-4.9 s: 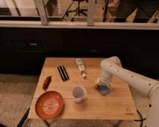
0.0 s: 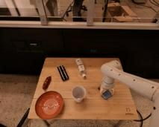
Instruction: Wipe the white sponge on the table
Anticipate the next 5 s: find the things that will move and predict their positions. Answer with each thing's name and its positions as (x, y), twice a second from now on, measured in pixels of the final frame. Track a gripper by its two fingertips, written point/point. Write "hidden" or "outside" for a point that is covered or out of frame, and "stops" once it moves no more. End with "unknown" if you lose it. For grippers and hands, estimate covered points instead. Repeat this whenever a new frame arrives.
blue sponge: (105, 92) (104, 92) (104, 92) (104, 92) (105, 92) (102, 92) (100, 90) (100, 86) (103, 82) (110, 81) (113, 87)
robot's right gripper: (106, 96)/(105, 96) (105, 96)/(104, 96) (105, 96)/(104, 96) (106, 96)/(105, 96) (106, 97)/(105, 97) (103, 96)/(102, 96) (100, 94)/(99, 94) (99, 89)/(98, 89) (103, 85)/(102, 86) (109, 85)/(108, 85) (113, 90)/(112, 91)

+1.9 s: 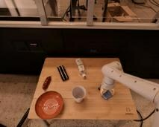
blue sponge: (105, 92) (102, 92) (100, 90) (99, 86) (102, 82) (108, 81) (112, 85) (115, 91) (112, 95) (108, 97) (103, 98)
robot's right gripper: (106, 97)/(105, 97) (104, 97)/(103, 97) (100, 95)/(99, 95) (99, 90)/(98, 90) (102, 86)/(101, 86) (108, 85)/(107, 85) (112, 89)/(111, 89) (115, 96)/(114, 96) (111, 102)/(110, 102) (109, 103)/(108, 103) (101, 103)/(100, 104)

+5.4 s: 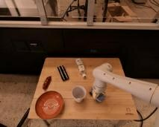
blue sponge: (98, 95) (97, 89) (101, 82) (108, 81) (111, 84) (114, 89) (113, 96) (108, 100) (102, 99) (99, 94) (97, 88)
robot's right gripper: (97, 100)/(96, 100) (97, 93)/(96, 93) (100, 87)/(99, 87) (107, 85)/(106, 86) (110, 88)/(109, 88) (114, 93)/(113, 94) (113, 101)/(112, 101) (108, 105)/(107, 106) (102, 105)/(101, 105) (98, 99)/(97, 99) (96, 92)/(96, 93)

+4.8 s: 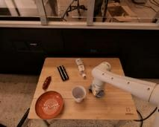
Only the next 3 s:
blue sponge: (97, 91) (99, 84) (103, 80) (109, 81) (114, 86) (116, 92) (116, 97)
robot's right gripper: (97, 96)/(96, 96) (98, 88)/(97, 88) (102, 84)/(102, 84) (109, 85)/(108, 86) (113, 91)/(112, 91) (117, 96)/(116, 96) (115, 102)/(114, 102)

